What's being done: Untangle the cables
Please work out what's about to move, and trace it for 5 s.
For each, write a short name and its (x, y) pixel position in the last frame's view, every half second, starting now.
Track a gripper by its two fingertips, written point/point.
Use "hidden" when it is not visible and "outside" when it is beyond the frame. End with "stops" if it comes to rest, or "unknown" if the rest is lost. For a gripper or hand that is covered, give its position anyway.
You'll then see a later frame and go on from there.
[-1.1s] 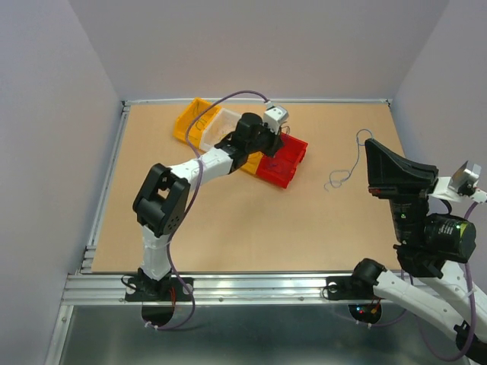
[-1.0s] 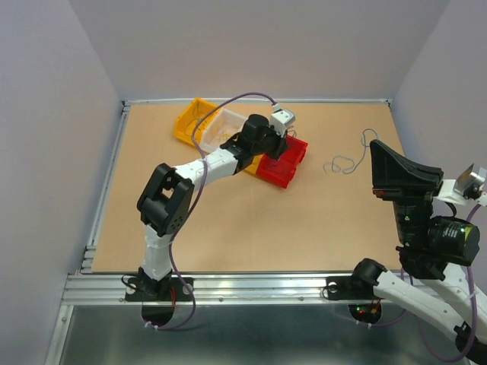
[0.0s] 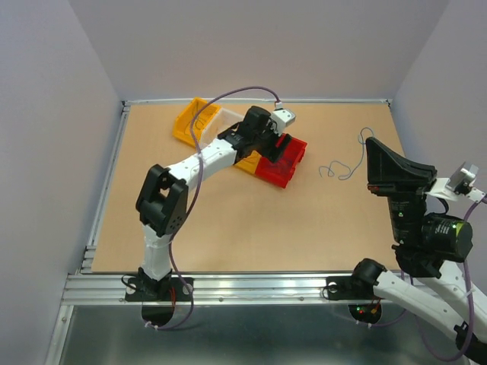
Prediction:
thin blue cable: (349, 158) (324, 159) (300, 160) (284, 162) (288, 165) (255, 166) (199, 123) (171, 100) (178, 89) (181, 95) (180, 80)
robot's left gripper: (268, 142)/(283, 155) (264, 147)/(276, 171) (273, 162)/(281, 186) (282, 171)/(282, 171) (272, 162)/(272, 162) (254, 143)/(254, 143) (189, 101)/(189, 101) (159, 77)/(159, 77) (164, 68)/(164, 68) (177, 80)/(177, 80) (165, 59)/(165, 59)
robot's right gripper: (367, 136)/(367, 136) (306, 134)/(306, 134) (290, 135)/(290, 135) (286, 138)/(286, 138) (304, 155)/(304, 155) (270, 175)/(273, 174) (257, 183)/(275, 173) (271, 181)/(289, 170) (275, 183)/(293, 173) stops

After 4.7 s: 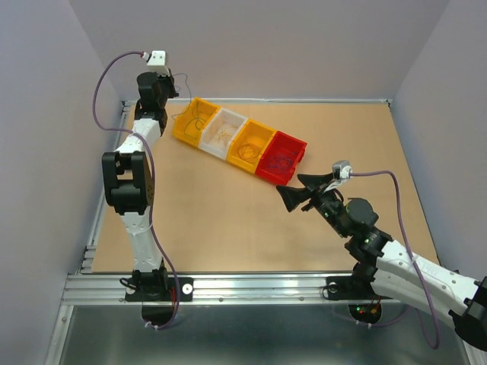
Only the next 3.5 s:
thin blue cable: (183, 96) (179, 70) (192, 73) (200, 95) (199, 122) (201, 122) stops
robot's left gripper: (172, 78)/(172, 78) (161, 46)/(161, 46) (177, 43)/(177, 43) (185, 75)/(185, 75) (190, 114)/(190, 114) (200, 119)/(202, 120) (183, 100)/(203, 110) (184, 150)/(205, 165)
robot's right gripper: (278, 184)/(297, 174) (278, 184)/(297, 175) (279, 185)/(297, 176) (281, 186)/(300, 177) (280, 190)/(299, 180) (278, 192)/(296, 183) (279, 191)/(299, 184) (296, 197)/(315, 191)

